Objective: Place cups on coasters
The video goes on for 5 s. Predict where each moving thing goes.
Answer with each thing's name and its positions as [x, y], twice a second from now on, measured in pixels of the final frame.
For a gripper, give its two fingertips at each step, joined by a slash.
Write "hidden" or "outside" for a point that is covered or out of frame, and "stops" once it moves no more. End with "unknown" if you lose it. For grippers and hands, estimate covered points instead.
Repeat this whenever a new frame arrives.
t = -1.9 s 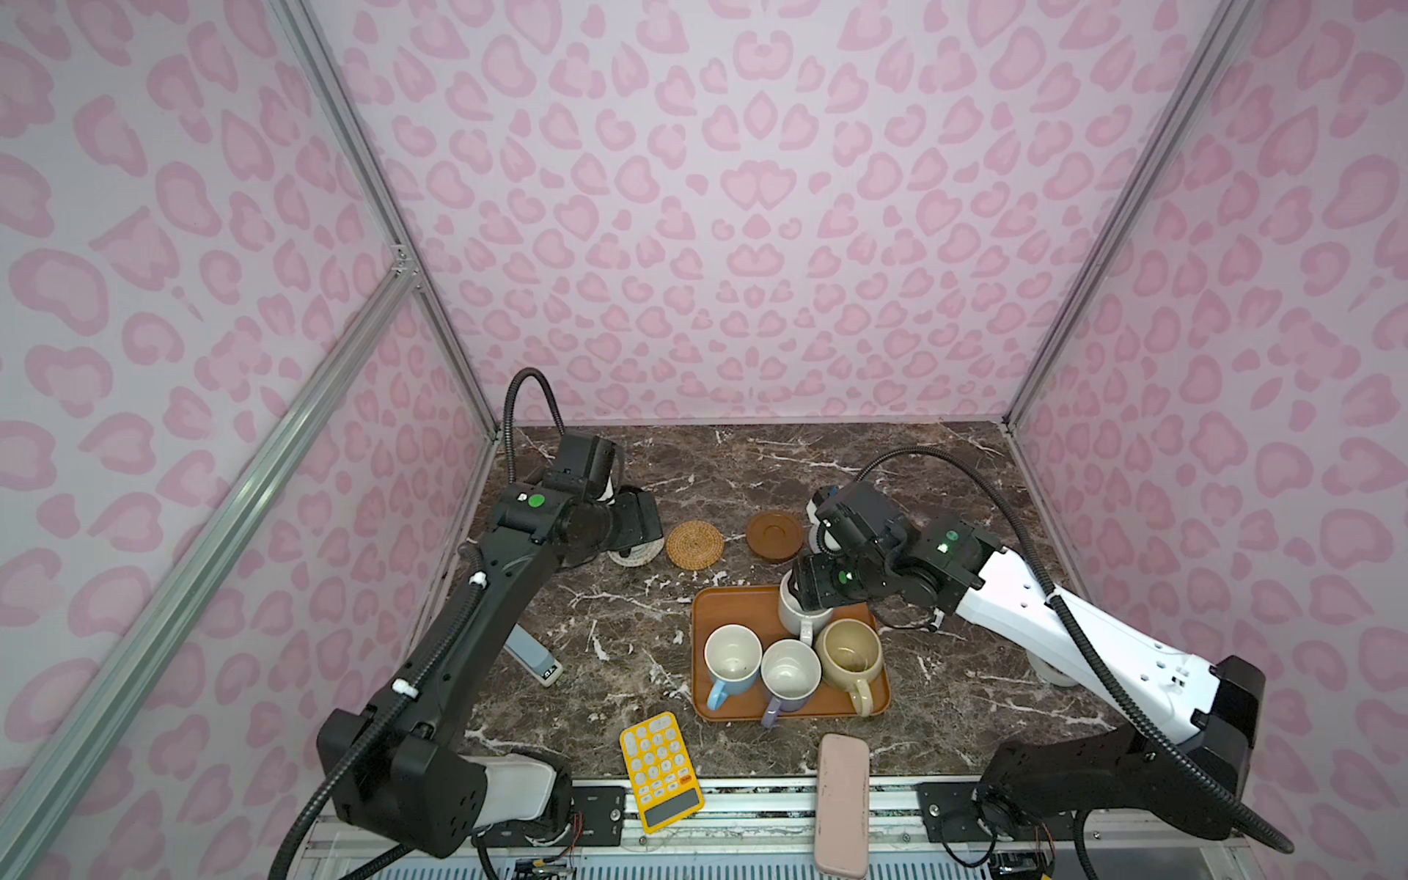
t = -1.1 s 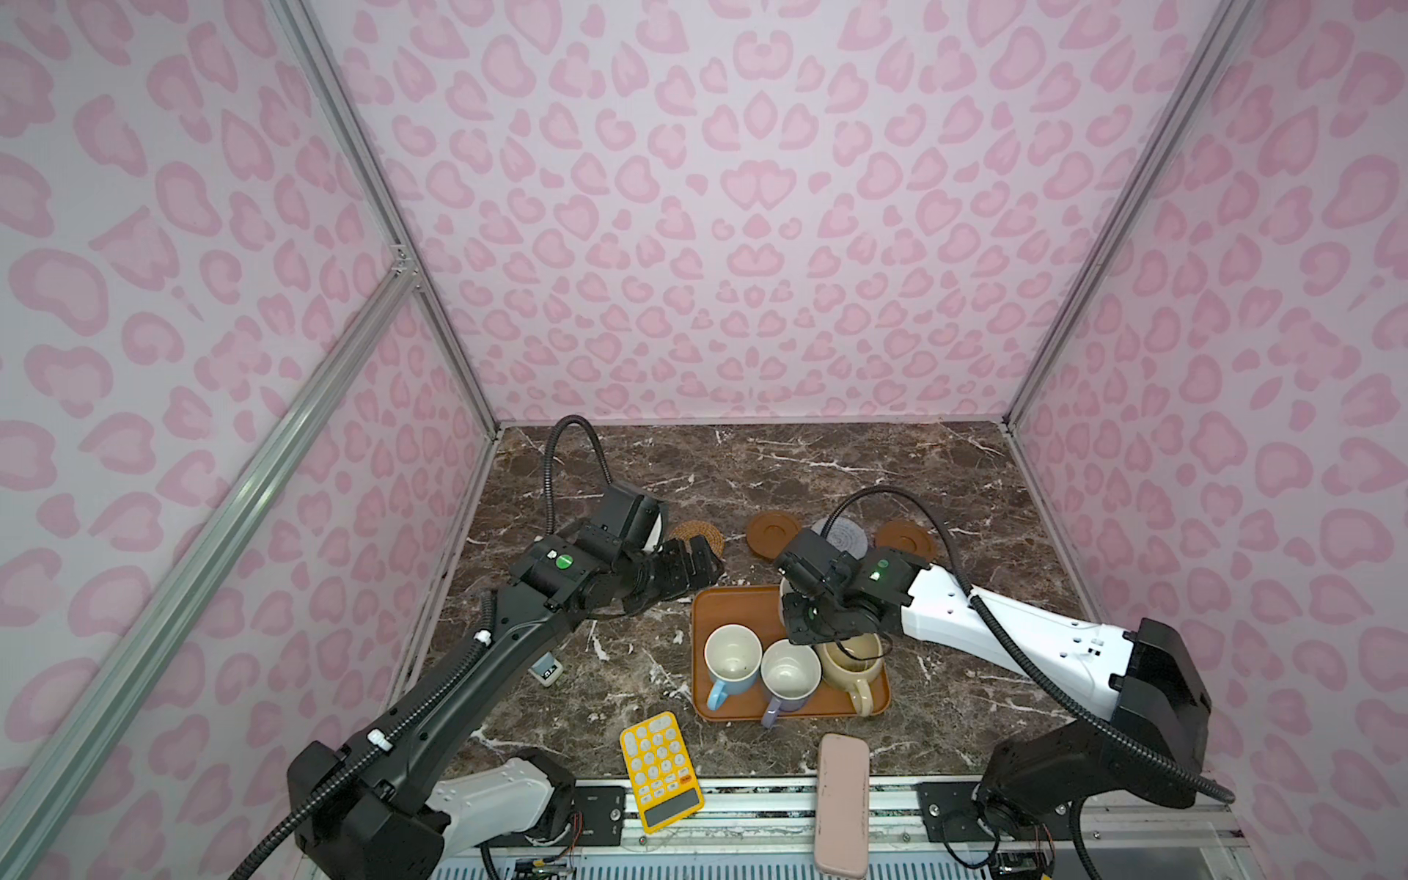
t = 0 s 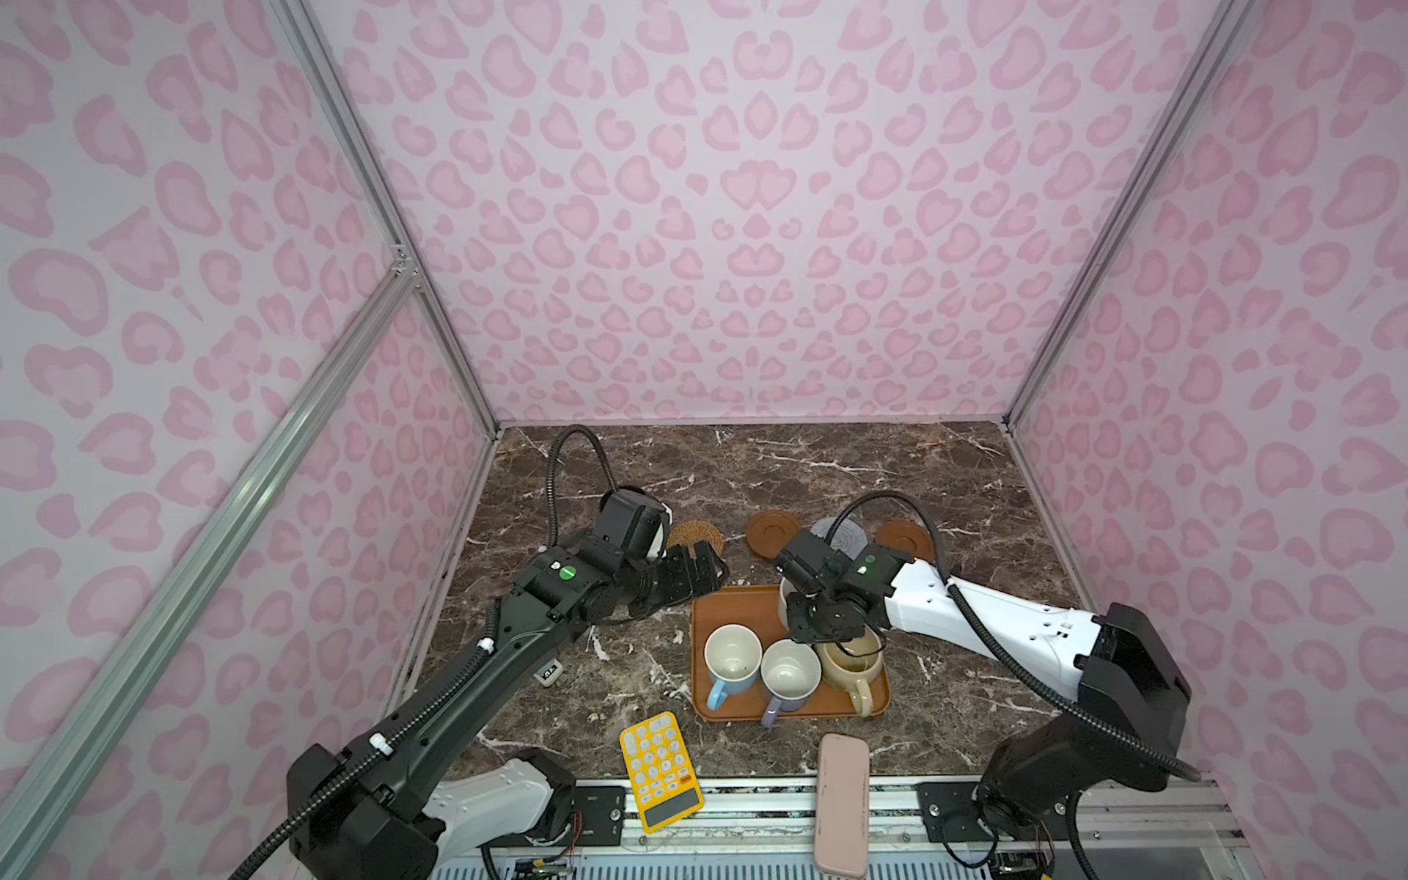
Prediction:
white speckled mug: [803, 605] [801, 604] [799, 603] [797, 600] [791, 590] [767, 567] [733, 541] [706, 532] [701, 531] hidden hidden
robot's left gripper: [678, 593]/[729, 573] [677, 591]/[728, 572] [672, 590]/[723, 571] [672, 591]/[723, 571] [666, 585]/[719, 566] [647, 570]/[697, 546] [621, 556]/[668, 529] [607, 545]/[654, 518] [604, 542]/[650, 513] [605, 549]/[651, 521] [605, 554]/[651, 524]
robot's right gripper: [795, 629]/[817, 628] [794, 629]/[812, 628] [796, 628]/[810, 627] [803, 624]/[812, 623] [794, 613]/[802, 612] [781, 591]/[790, 590] [740, 564]/[748, 564] [709, 553]/[717, 552] [699, 547]/[707, 547] stops

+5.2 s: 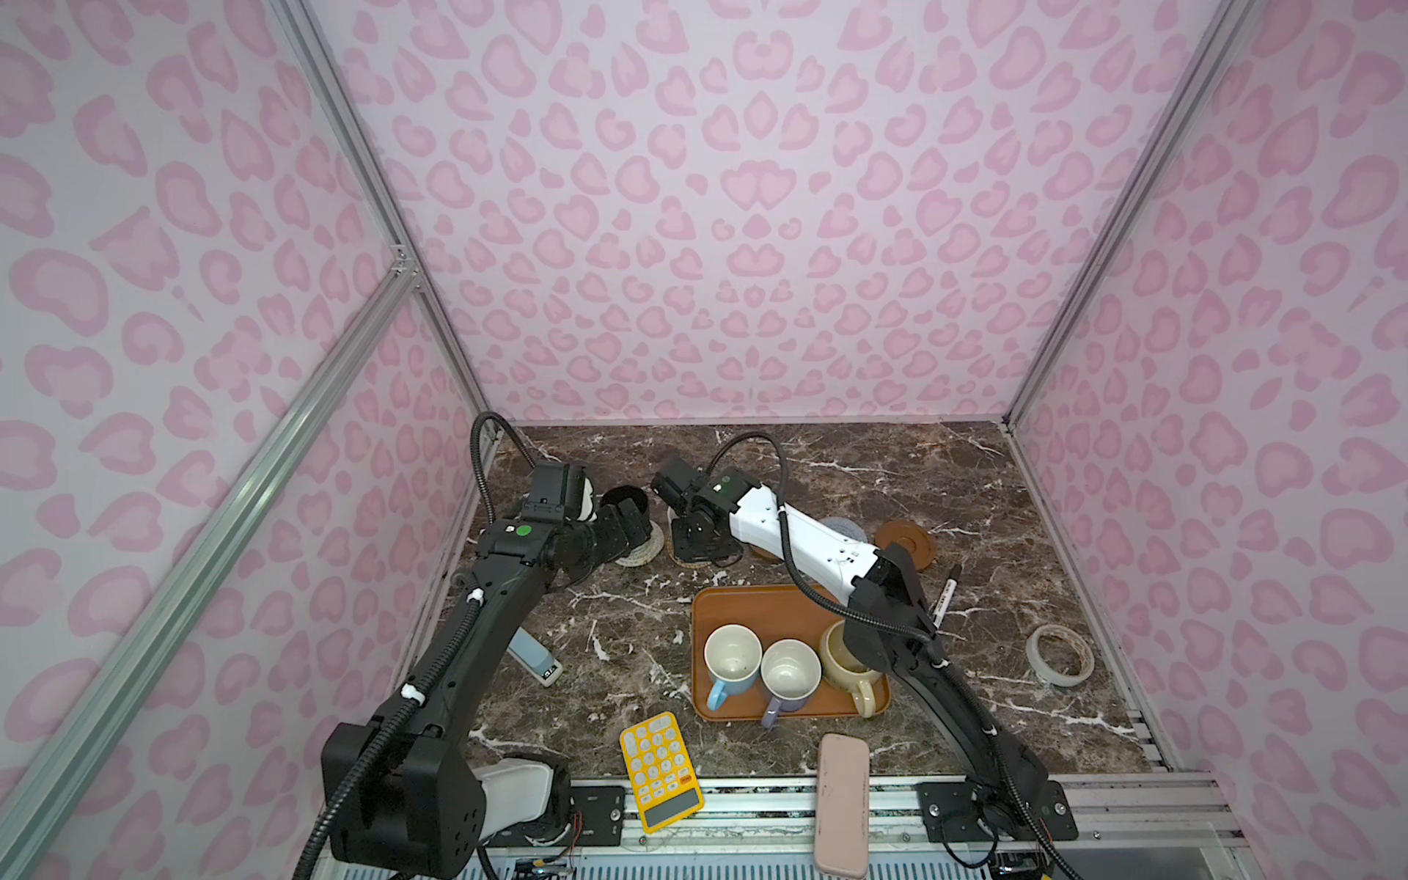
robot's left gripper: [605, 556]/[650, 527] [607, 560]/[652, 529] [608, 551]/[654, 522] [619, 570]/[666, 546] [661, 631]/[715, 624] [675, 669]/[734, 673] [690, 693]/[737, 700] [706, 701]/[729, 704] [712, 694]/[721, 694] [727, 665]/[736, 665] [746, 602]/[754, 602]
robot's right gripper: [688, 553]/[706, 552] [679, 550]/[696, 550] [672, 534]/[710, 535] [709, 509]/[768, 507] [781, 536]/[836, 533] [845, 556]/[893, 563] [814, 610]/[864, 599] [801, 631]/[850, 614] [800, 628]/[847, 612] [804, 608]/[850, 596] [821, 572]/[866, 569]

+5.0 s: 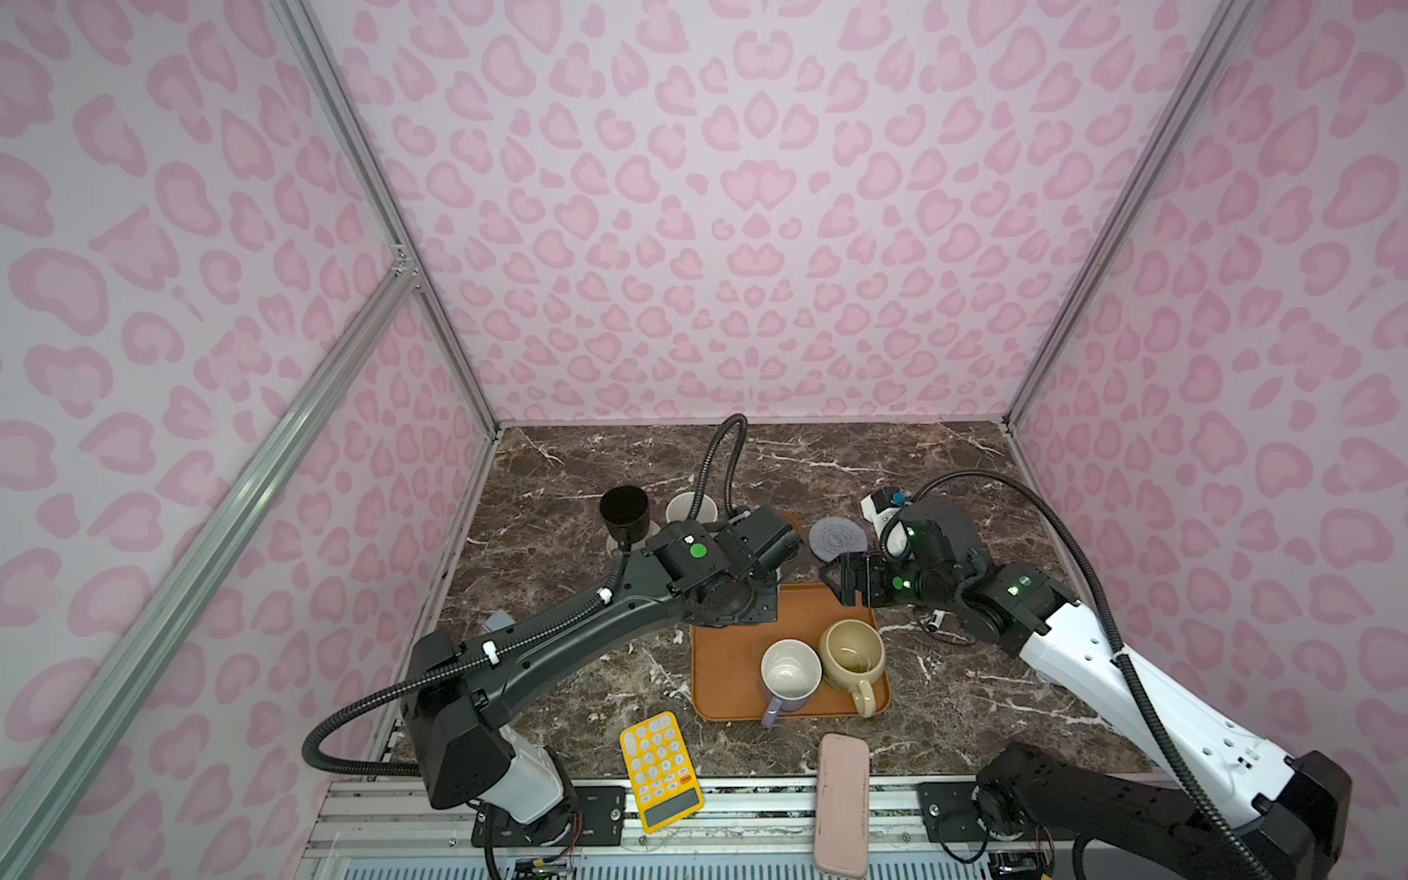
robot's left gripper: [745, 605]/[754, 605] [757, 565]/[765, 565] [758, 540]/[766, 540] [771, 531]/[779, 530] [776, 531]/[783, 531] [777, 531]/[785, 531] [775, 540]/[782, 540] [774, 549]/[781, 549] [770, 558]/[786, 557] [766, 553]/[792, 551] [766, 541]/[795, 539]

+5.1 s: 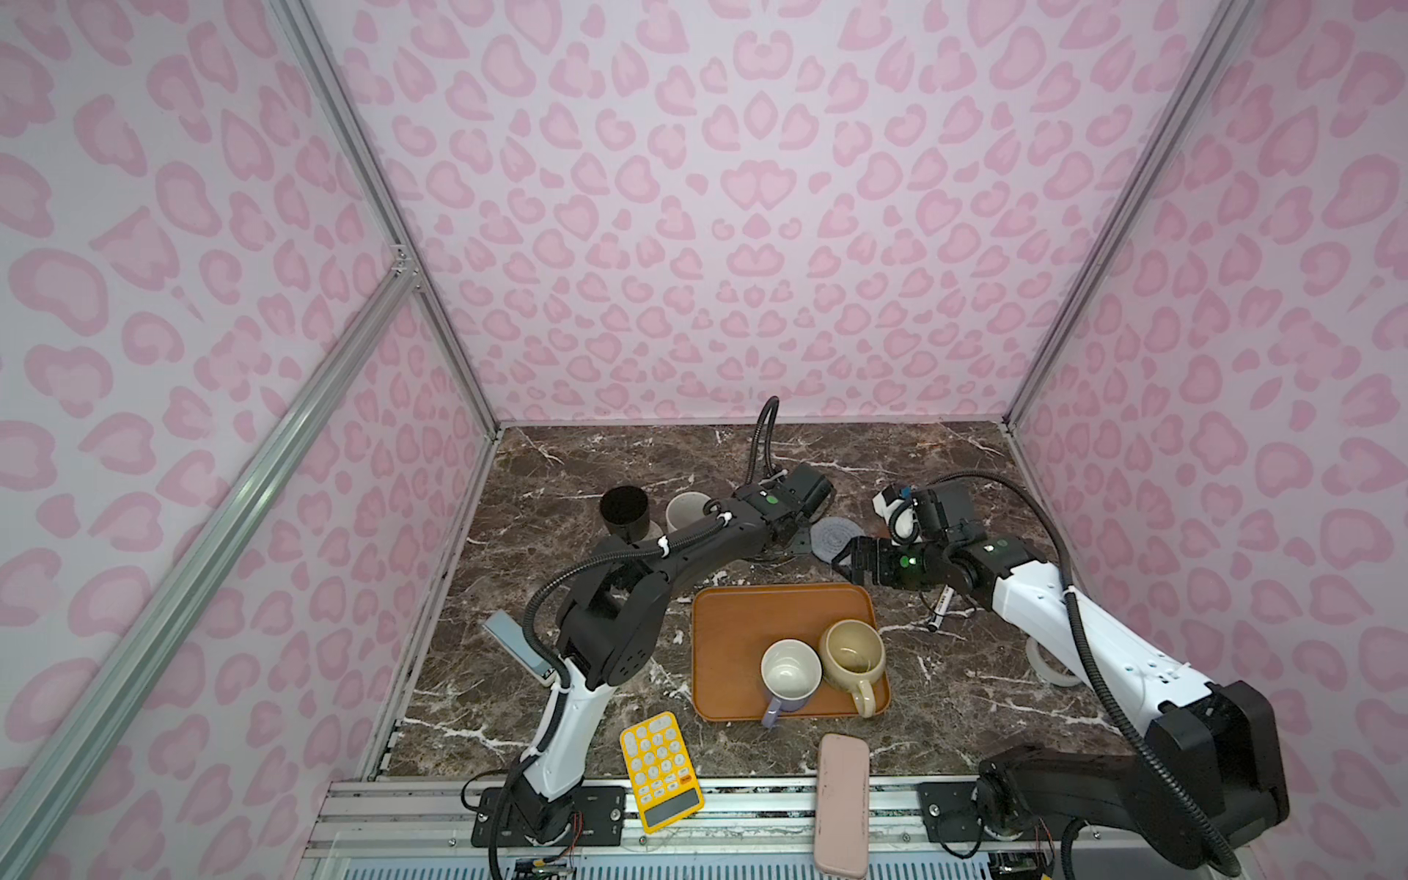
robot's left gripper: [767, 542]/[795, 540] [771, 547]/[798, 544] [753, 535]/[798, 530] [718, 554]/[769, 542] [693, 602]/[744, 588] [675, 645]/[726, 626] [664, 658]/[720, 637] [666, 662]/[722, 640] stops
robot's right gripper: [833, 564]/[878, 570] [834, 567]/[878, 573] [830, 583]/[878, 582] [806, 653]/[850, 638] [775, 709]/[824, 686] [768, 716]/[820, 696] [767, 704]/[812, 687] [783, 689]/[809, 680] [781, 698]/[802, 688] [783, 687]/[795, 681] [781, 686]/[796, 679]

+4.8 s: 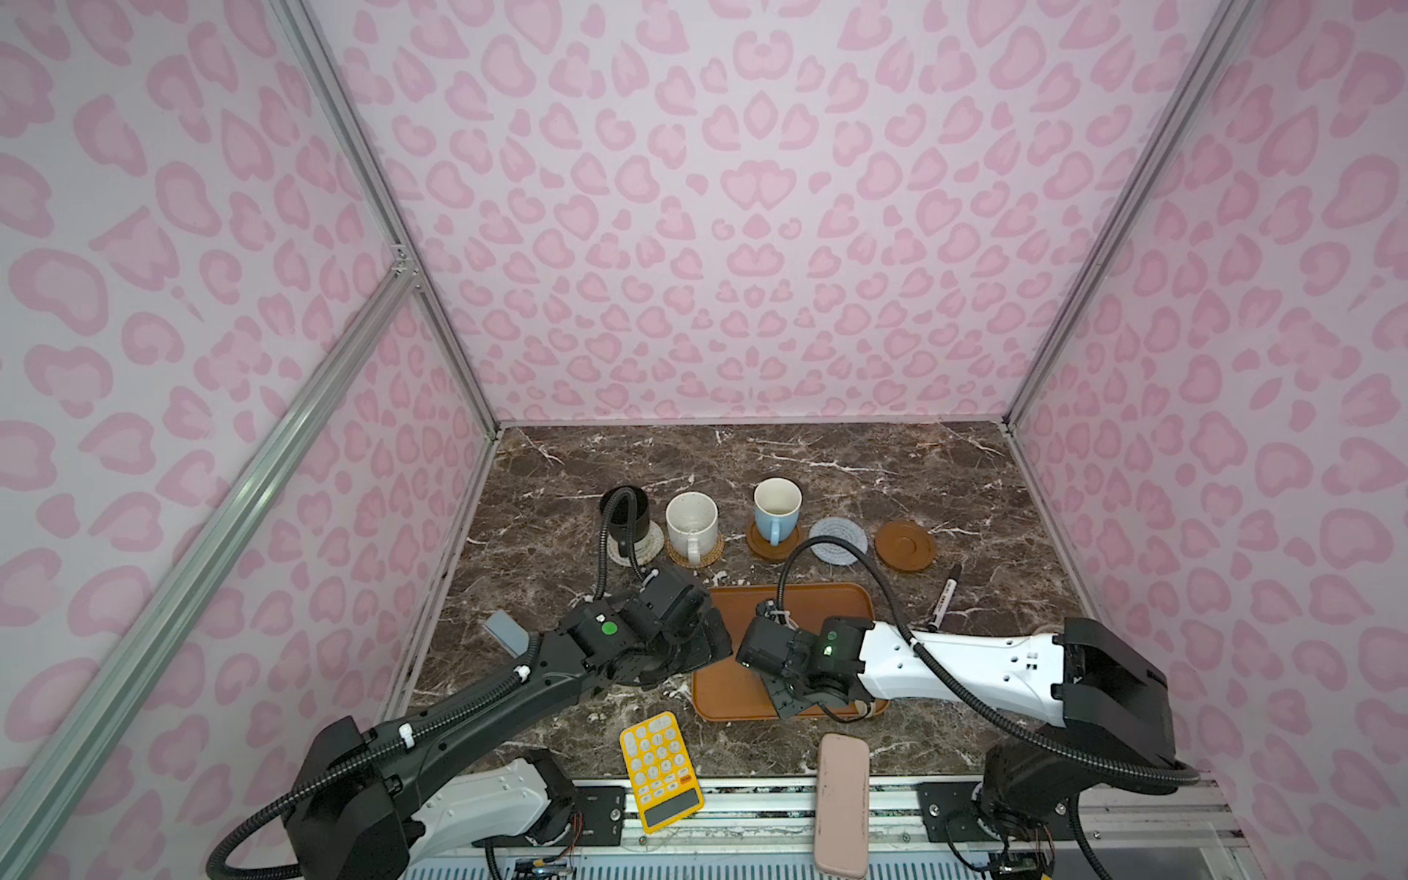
lavender mug: hidden [768, 647] [766, 640] [770, 626] [785, 607] [831, 572] [877, 542] [863, 526] [853, 526] stops
robot's left gripper: [675, 664]/[729, 641] [677, 663]/[730, 640] [677, 653]/[730, 629] [689, 626]/[743, 608] [700, 600]/[754, 581] [721, 565]/[776, 551] [758, 526]/[814, 517] [767, 501]/[820, 490] [763, 503]/[815, 491] [763, 516]/[814, 504] [762, 521]/[812, 508]
robot's right gripper: [782, 687]/[797, 679] [783, 683]/[788, 680] [780, 680]/[787, 676] [782, 669]/[788, 665] [798, 647]/[805, 643] [846, 606]/[853, 604] [894, 575]/[902, 575] [865, 554]/[872, 553] [849, 543]/[855, 543] stops

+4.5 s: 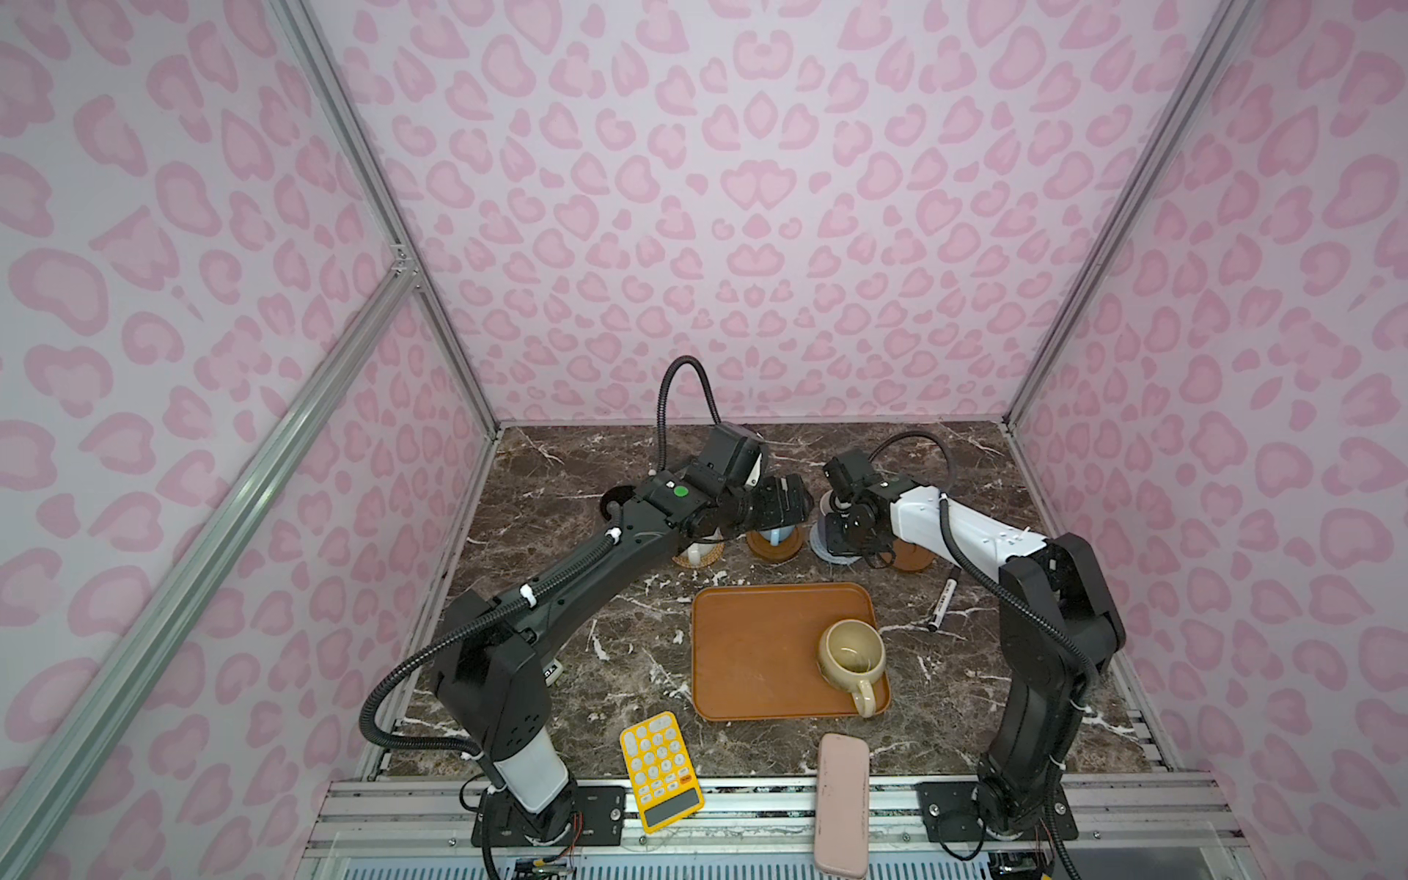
robot's left gripper: [763, 516]/[814, 504] [762, 521]/[812, 508] [757, 519]/[809, 507] [750, 518]/[802, 510] [722, 530]/[777, 534] [686, 566]/[745, 571] [701, 615]/[759, 615] [737, 643]/[793, 639] [747, 658]/[802, 650] [754, 665]/[809, 658] [755, 665]/[810, 659]
robot's right gripper: [843, 545]/[849, 545] [841, 549]/[848, 549] [830, 544]/[857, 545] [836, 519]/[892, 520] [862, 528]/[922, 524] [854, 597]/[913, 579] [854, 665]/[913, 641] [846, 701]/[897, 684] [846, 704]/[882, 693] [854, 703]/[875, 698] [859, 698]/[869, 695]

